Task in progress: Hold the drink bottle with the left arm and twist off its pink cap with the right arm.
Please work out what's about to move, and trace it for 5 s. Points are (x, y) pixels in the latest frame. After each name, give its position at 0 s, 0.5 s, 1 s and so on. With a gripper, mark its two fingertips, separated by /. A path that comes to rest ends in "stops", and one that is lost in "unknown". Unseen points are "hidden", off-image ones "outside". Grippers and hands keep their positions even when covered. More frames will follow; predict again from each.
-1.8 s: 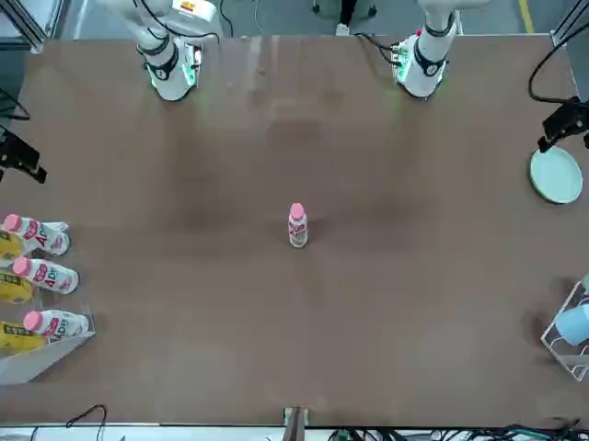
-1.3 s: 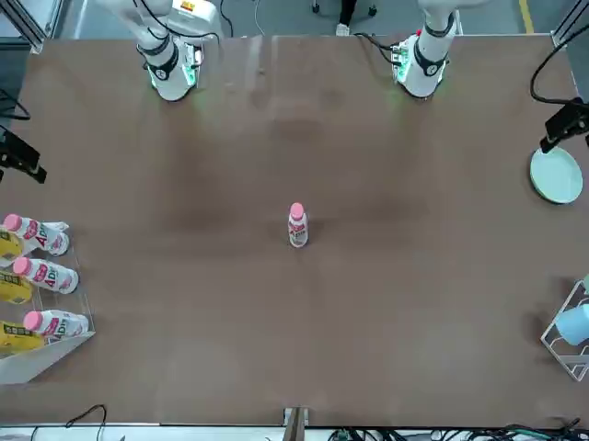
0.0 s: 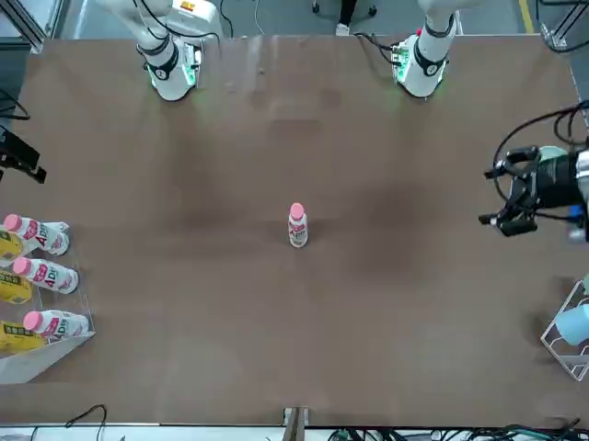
left gripper: (43, 182)/(0, 182) (43, 182)/(0, 182) (43, 182)/(0, 182) (43, 182)/(0, 182) (43, 182)/(0, 182) (43, 182)/(0, 182) (42, 183)/(0, 183) (42, 184)/(0, 183) (45, 184)/(1, 184) (87, 182)/(44, 186) (102, 183)/(62, 190)
right gripper: (485, 175)/(480, 219) (443, 246)/(446, 292) (409, 248)/(411, 291) (379, 246)/(378, 287) (362, 240)/(358, 279) (345, 240)/(342, 277) (334, 237)/(330, 273) (323, 233)/(319, 269) (316, 232)/(311, 266) (312, 231)/(308, 265) (309, 228)/(306, 262)

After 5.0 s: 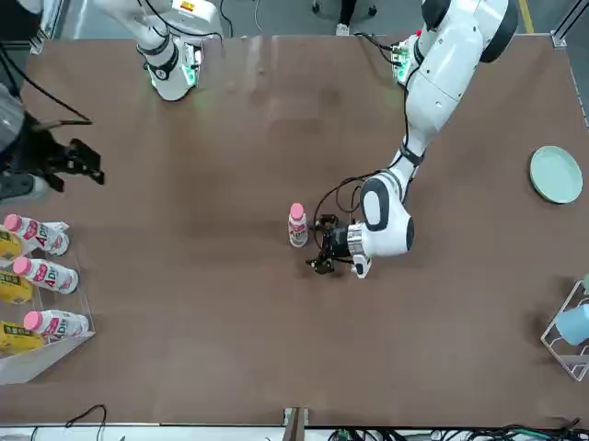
left gripper: (102, 183)/(62, 190) (151, 186)/(111, 194) (204, 178)/(168, 185) (244, 176)/(211, 182) (269, 180)/(239, 184) (282, 185)/(253, 187) (288, 191)/(260, 191) (291, 195)/(264, 194) (291, 199)/(265, 197) (292, 200)/(267, 198) (296, 203)/(271, 199)
right gripper: (309, 228)/(306, 262) (307, 227)/(304, 260) (307, 226)/(303, 259) (308, 227)/(304, 261) (307, 226)/(303, 260) (304, 224)/(300, 256) (303, 222)/(298, 252) (302, 221)/(297, 250) (301, 222)/(296, 248) (299, 223)/(294, 245) (298, 224)/(294, 242)

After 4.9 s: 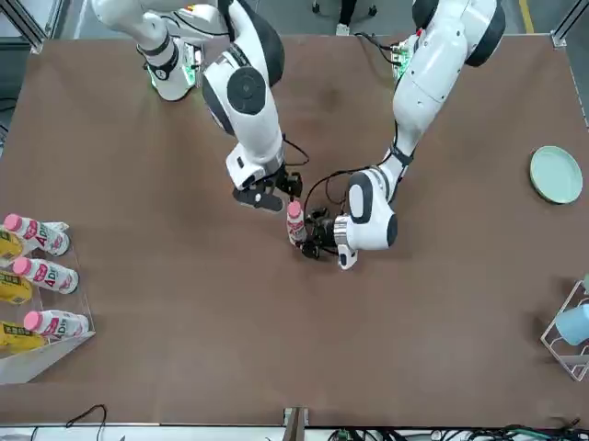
left gripper: (294, 201)/(270, 198) (303, 208)/(278, 203) (307, 212)/(283, 205) (307, 211)/(283, 204) (306, 209)/(283, 202) (306, 209)/(283, 202) (305, 207)/(285, 202) (302, 206)/(288, 202) (302, 204)/(290, 202) stops

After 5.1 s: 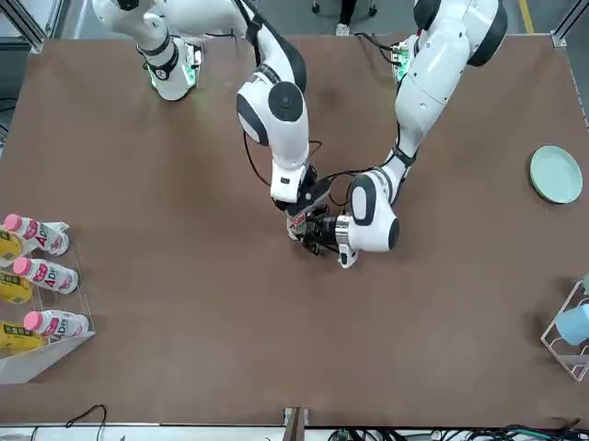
pink bottle cap: (296, 203) (296, 203) (297, 203) (297, 203) (297, 203) (297, 203) (296, 203) (296, 202) (291, 202) (279, 209) (267, 217)
left gripper: (301, 198)/(291, 207) (300, 198)/(292, 208) (300, 198)/(292, 208) (300, 198)/(292, 209) (300, 197)/(293, 210) (299, 197)/(294, 211) (298, 197)/(294, 211) (298, 196)/(293, 211) (293, 195)/(288, 210) (281, 203)/(276, 218) (270, 211)/(264, 225)

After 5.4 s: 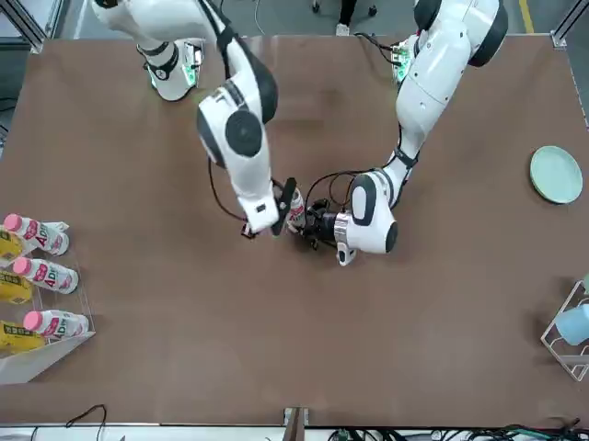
pink bottle cap: (258, 223) (206, 260) (180, 279) (193, 272) (221, 254) (238, 243) stops
left gripper: (260, 217)/(254, 232) (209, 254)/(202, 268) (184, 273)/(177, 286) (196, 266)/(189, 278) (225, 248)/(217, 261) (238, 232)/(225, 251) (212, 218)/(197, 242) (186, 204)/(169, 233) (126, 188)/(97, 206) (65, 172)/(24, 179) (53, 172)/(10, 178)
right gripper: (299, 212)/(294, 229) (301, 209)/(296, 228) (307, 204)/(300, 230) (313, 204)/(302, 232) (321, 207)/(310, 237) (329, 212)/(318, 244) (341, 229)/(332, 262) (352, 245)/(346, 281) (389, 257)/(379, 290) (425, 268)/(412, 300) (463, 273)/(454, 292)

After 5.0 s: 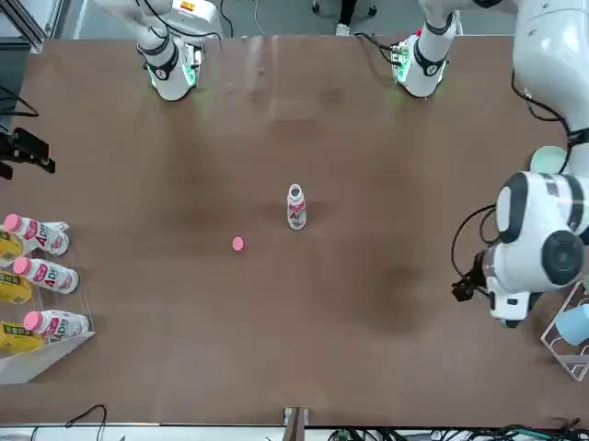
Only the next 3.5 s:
left gripper: (53, 172)/(10, 178) (48, 176)/(4, 182) (44, 179)/(1, 184) stops
right gripper: (463, 273)/(454, 292) (524, 242)/(523, 253) (557, 207)/(570, 211) (549, 168)/(581, 164) (545, 146)/(587, 138) (546, 153)/(587, 145) (544, 158)/(587, 151) (544, 159)/(587, 152)

